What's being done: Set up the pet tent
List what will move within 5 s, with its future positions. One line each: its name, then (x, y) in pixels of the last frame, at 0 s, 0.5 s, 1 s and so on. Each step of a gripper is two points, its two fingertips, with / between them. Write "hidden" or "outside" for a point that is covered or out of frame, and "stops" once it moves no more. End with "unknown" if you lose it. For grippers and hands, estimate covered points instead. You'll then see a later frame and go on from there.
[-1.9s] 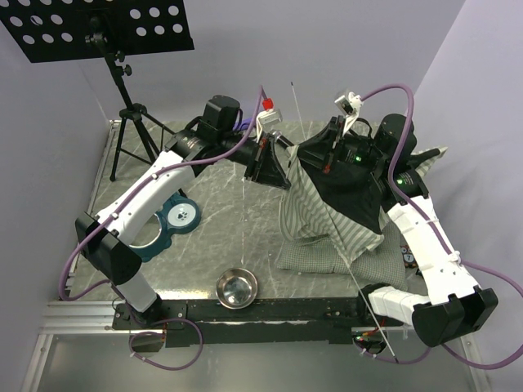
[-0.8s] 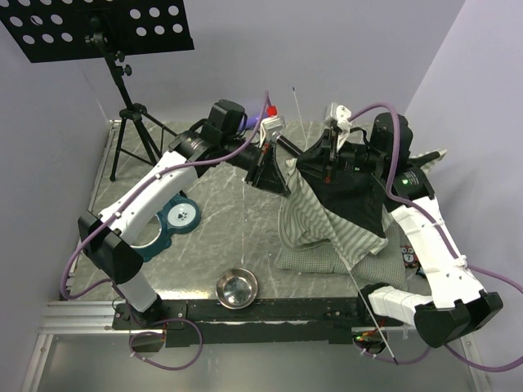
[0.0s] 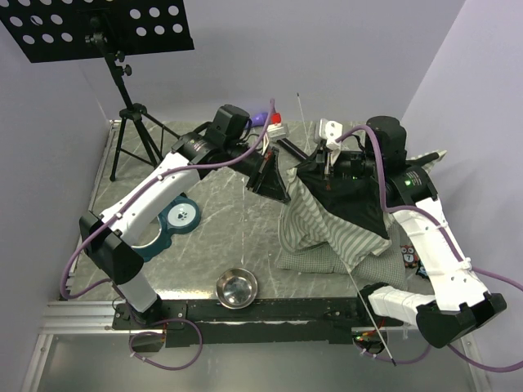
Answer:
robot's left gripper: (289, 201)/(289, 201) (293, 202)/(293, 202) (290, 199)/(290, 199) (283, 194)/(283, 194) (286, 193)/(287, 193) (287, 199)/(287, 199) (280, 205)/(280, 205) (279, 206)/(279, 206) (270, 212)/(269, 220) (268, 200)/(268, 206) (271, 203)/(271, 203)
robot's right gripper: (289, 172)/(289, 172) (289, 170)/(289, 170) (289, 173)/(289, 173) (289, 183)/(292, 165) (300, 180)/(310, 161) (294, 176)/(297, 166) (293, 185)/(297, 165) (286, 181)/(287, 180) stops

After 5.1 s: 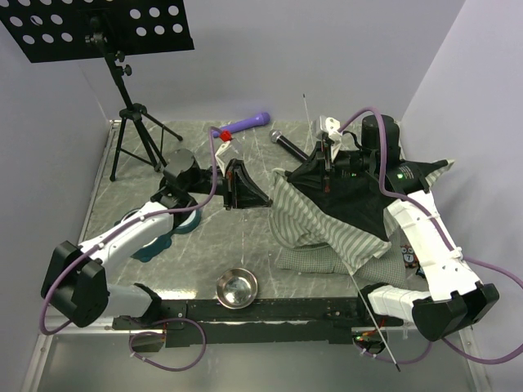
green striped pet tent with black base: (348, 209) (350, 210) (351, 211) (350, 211) (348, 208) (344, 196) (340, 186) (338, 185) (335, 185) (333, 184) (325, 178)
thin white tent pole: (337, 234) (338, 238) (339, 241) (341, 241) (341, 241) (328, 237) (314, 232) (312, 230) (310, 229) (306, 227) (290, 228)
thin white tent pole: (343, 227) (344, 229) (345, 230) (345, 230) (344, 228) (345, 225) (347, 225) (347, 226) (347, 227) (350, 229) (354, 225)
robot's left gripper: (271, 203)/(271, 203) (274, 204)/(273, 204) (280, 211)/(280, 211) (279, 215)/(279, 215) (279, 211)/(279, 211) (268, 168)/(268, 168) (264, 150)/(264, 150) (262, 148)/(262, 148) (260, 147)/(260, 147) (262, 142)/(262, 142) (251, 150)/(256, 156)
robot's right gripper: (287, 178)/(287, 178) (288, 177)/(288, 177) (289, 178)/(289, 178) (291, 180)/(291, 180) (290, 188)/(290, 183) (314, 175)/(325, 149) (331, 223)/(344, 199) (343, 200)/(357, 181) (347, 224)/(350, 197) (332, 223)/(332, 213) (326, 207)/(326, 207)

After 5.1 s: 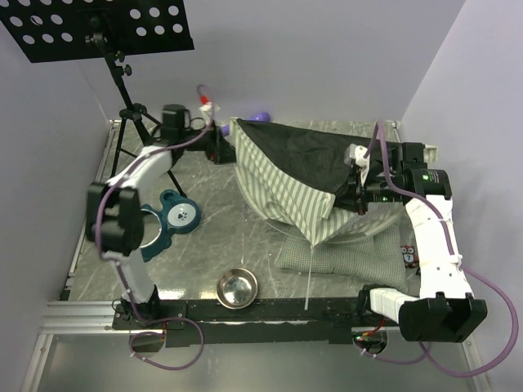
green striped pet tent with black base: (323, 176) (317, 170) (319, 165) (319, 162) (319, 161) (317, 165) (315, 170) (316, 173) stops
thin white tent pole: (286, 229) (278, 215) (276, 204) (275, 200) (275, 200) (275, 204) (275, 207) (275, 210) stops
thin white tent pole: (355, 225) (358, 227) (358, 224) (356, 220) (356, 221) (356, 222) (355, 222) (351, 224) (348, 225) stops
robot's left gripper: (237, 151)/(243, 159) (212, 141)/(222, 154) (248, 204)/(240, 230) (280, 226)/(270, 243) (285, 241)/(274, 257) (289, 241)/(289, 241) (305, 218)/(305, 218) (293, 220)/(293, 220) (294, 215)/(294, 216) (294, 215)/(294, 215) (293, 211)/(293, 211)
robot's right gripper: (325, 202)/(325, 202) (326, 196)/(326, 196) (326, 184)/(326, 184) (326, 179)/(326, 179) (325, 180)/(325, 180) (322, 184)/(322, 184) (316, 181)/(316, 181) (318, 179)/(318, 179) (315, 186)/(315, 186) (315, 187)/(315, 187) (312, 192)/(312, 192)

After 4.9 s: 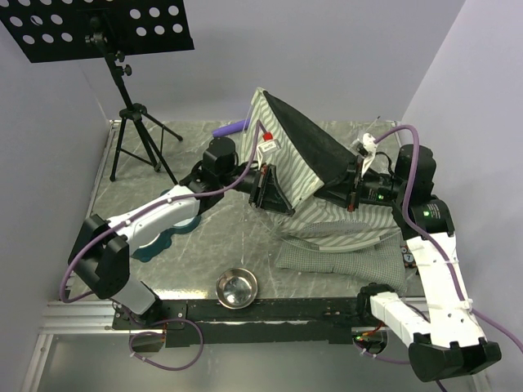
green striped pet tent with black base: (315, 176) (315, 176) (315, 177) (314, 176) (313, 174) (307, 173) (291, 174) (278, 178) (260, 195) (249, 215) (245, 222)
thin white tent pole: (276, 214) (275, 217) (275, 217) (279, 216) (283, 215) (288, 211) (291, 203) (281, 199) (267, 204) (257, 216) (254, 220)
thin white tent pole: (345, 225) (342, 224) (340, 224) (335, 212) (330, 200) (327, 192) (328, 190) (332, 184) (310, 171) (286, 160) (279, 157)
robot's left gripper: (293, 212)/(293, 212) (297, 210)/(297, 210) (299, 208)/(299, 208) (299, 196)/(299, 196) (260, 193)/(260, 193) (247, 201)/(247, 201) (234, 192)/(235, 217) (202, 146)/(217, 170) (298, 152)/(303, 168) (261, 211)/(257, 228) (255, 199)/(258, 221)
robot's right gripper: (313, 191)/(313, 191) (308, 198)/(308, 198) (305, 201)/(305, 201) (304, 204)/(307, 195) (340, 169)/(359, 150) (358, 154)/(378, 150) (332, 182)/(338, 179) (306, 210)/(310, 203) (292, 229)/(294, 215) (308, 195)/(314, 180) (292, 192)/(298, 180)

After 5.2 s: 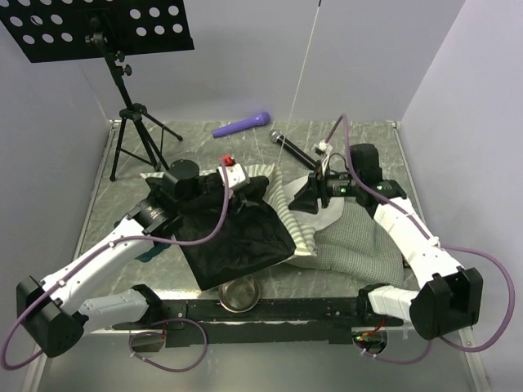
green striped pet tent with black base: (244, 222) (237, 219) (239, 218) (241, 220) (244, 226) (247, 227) (248, 233) (248, 231) (248, 230) (246, 227) (240, 222)
thin white tent pole: (253, 220) (247, 219) (248, 220) (252, 224) (254, 229) (255, 229) (255, 234) (255, 233) (255, 232) (252, 230) (247, 225)
thin white tent pole: (279, 157) (284, 158) (291, 161) (303, 166) (315, 175) (316, 171) (319, 172) (322, 175) (322, 175) (317, 175) (308, 176)
robot's left gripper: (249, 181)/(259, 204) (255, 176)/(273, 201) (256, 174)/(272, 189) (270, 177)/(270, 177) (271, 190)/(271, 191) (273, 190)/(273, 191) (276, 190)/(276, 190) (261, 159)/(266, 186) (275, 167)/(276, 191) (278, 183)/(278, 183) (267, 174)/(267, 175)
robot's right gripper: (288, 206)/(294, 196) (284, 213)/(289, 203) (282, 218)/(285, 209) (289, 214)/(293, 202) (300, 205)/(306, 184) (290, 204)/(294, 180) (285, 197)/(287, 186) (285, 191)/(285, 191) (284, 190)/(284, 190) (284, 189)/(284, 189) (295, 207)/(303, 177)

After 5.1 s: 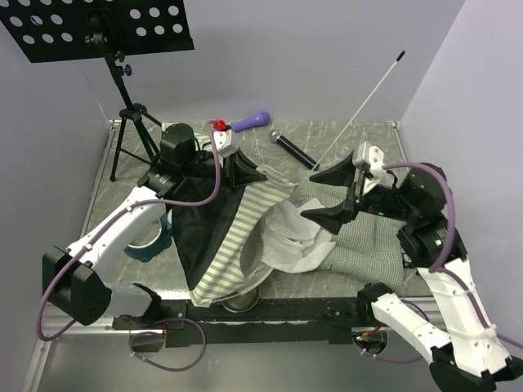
green striped pet tent with black base: (239, 220) (237, 219) (238, 218) (239, 217) (239, 219) (239, 220) (237, 216) (235, 206) (242, 199) (246, 189) (244, 196)
thin white tent pole: (245, 224) (245, 222) (245, 222) (245, 222) (245, 223) (245, 224) (244, 219) (244, 208) (251, 198) (254, 186) (253, 193)
thin white tent pole: (306, 176) (305, 177) (305, 176) (306, 173) (309, 173) (312, 173) (311, 178) (311, 191) (317, 201) stops
robot's left gripper: (266, 175)/(266, 176) (264, 177)/(264, 177) (264, 177)/(264, 178) (262, 171)/(262, 172) (266, 177)/(266, 178) (268, 179)/(267, 180) (268, 176)/(268, 177) (276, 136)/(276, 137) (277, 135)/(277, 136) (274, 132)/(274, 133) (274, 132)/(274, 133)
robot's right gripper: (300, 209)/(309, 177) (348, 129)/(374, 109) (367, 75)/(389, 53) (374, 109)/(403, 79) (381, 57)/(402, 35) (370, 54)/(378, 44) (364, 60)/(364, 60) (306, 117)/(306, 117) (303, 140)/(303, 140) (298, 146)/(298, 146) (297, 147)/(297, 147)

